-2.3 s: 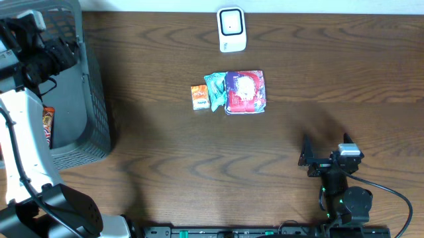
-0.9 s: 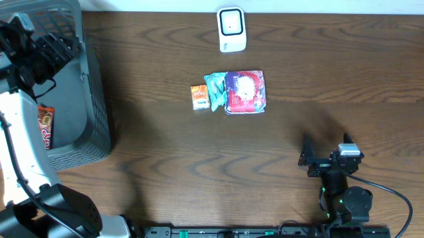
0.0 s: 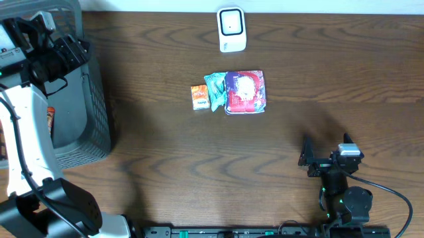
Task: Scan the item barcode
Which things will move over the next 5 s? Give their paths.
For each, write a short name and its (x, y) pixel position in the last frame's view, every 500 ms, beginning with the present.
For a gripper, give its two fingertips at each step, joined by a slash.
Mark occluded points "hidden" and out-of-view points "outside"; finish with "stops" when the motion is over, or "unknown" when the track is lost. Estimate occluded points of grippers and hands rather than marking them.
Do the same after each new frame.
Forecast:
gray plastic basket: (50, 83) (50, 82) (49, 81) (61, 78) (66, 76) stops
red candy bar: (45, 133) (45, 133) (44, 131) (59, 118) (62, 113) stops
robot's left gripper: (77, 52)/(91, 44) (84, 49)/(90, 46) (85, 50)/(91, 47) (112, 46)/(117, 45) (108, 41)/(120, 38) (68, 23)/(80, 17) (22, 68)/(37, 55) (9, 92)/(28, 80) (25, 109)/(38, 101) (41, 112)/(53, 105) (35, 116)/(49, 109)

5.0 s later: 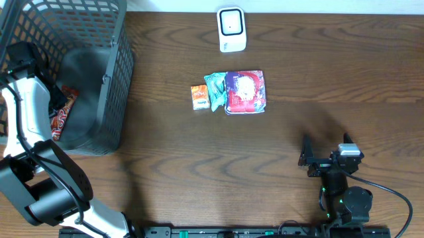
red candy bar: (61, 114) (61, 114) (61, 114) (61, 114) (61, 114) hidden (63, 90) (78, 21) (153, 73) (177, 80) (177, 80)
robot's left gripper: (35, 116)/(49, 109) (44, 114)/(57, 108) (50, 109)/(65, 109) (50, 108)/(64, 110) (54, 110)/(67, 115) (54, 122)/(56, 122) (62, 100)/(63, 100) (76, 29)/(78, 28) (155, 24)/(156, 24) (161, 45)/(169, 45) (158, 58)/(165, 59)

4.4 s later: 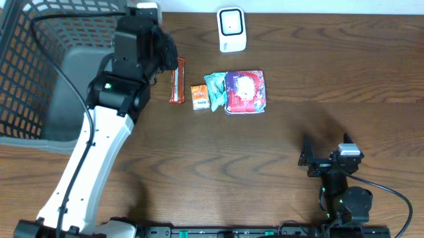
gray plastic basket: (65, 76) (65, 76) (64, 76) (57, 76) (49, 75) (45, 75) stops
robot's left gripper: (160, 39)/(167, 39) (164, 58)/(174, 59) (128, 58)/(134, 59) (113, 60)/(119, 60) (96, 64)/(102, 64) (96, 57)/(101, 58) (80, 52)/(86, 52) (90, 45)/(119, 43) (98, 99)/(138, 93) (99, 119)/(138, 111) (99, 119)/(138, 111)

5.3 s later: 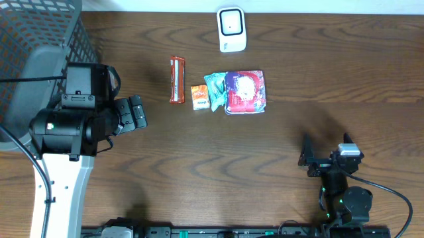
robot's right gripper: (306, 135)/(342, 134) (306, 135)/(342, 134) (306, 135)/(342, 134) (306, 135)/(342, 134) (306, 135)/(342, 134) (306, 135)/(342, 134) (303, 135)/(336, 134) (299, 135)/(308, 139) (315, 128)/(329, 121) (281, 105)/(310, 102) (248, 98)/(277, 93)

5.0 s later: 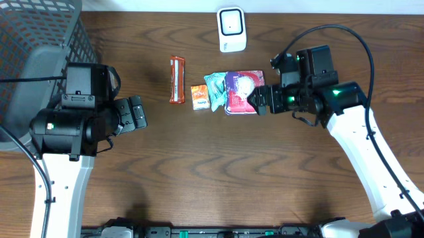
purple and red soft pack: (245, 92) (245, 92) (245, 92) (248, 92) (272, 92) (294, 91) (275, 96) (265, 101) (262, 100) (257, 98) (247, 95)
robot's right gripper: (248, 98)/(277, 93) (254, 81)/(282, 80) (259, 92)/(275, 98) (254, 102)/(257, 103) (280, 95)/(280, 95) (306, 100)/(306, 100) (257, 105)/(274, 100) (255, 77)/(281, 74) (281, 97)/(298, 101) (261, 101)/(272, 106) (248, 88)/(260, 94)

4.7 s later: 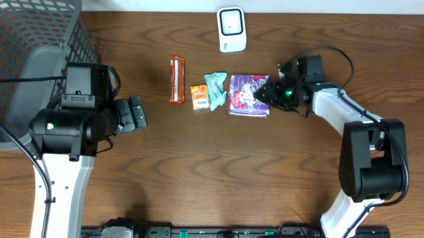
robot's right gripper: (254, 94)/(265, 99) (248, 80)/(262, 86) (253, 95)/(260, 97) (250, 114)/(256, 115) (262, 107)/(266, 108) (264, 100)/(276, 104) (244, 92)/(271, 100) (227, 99)/(255, 103) stops

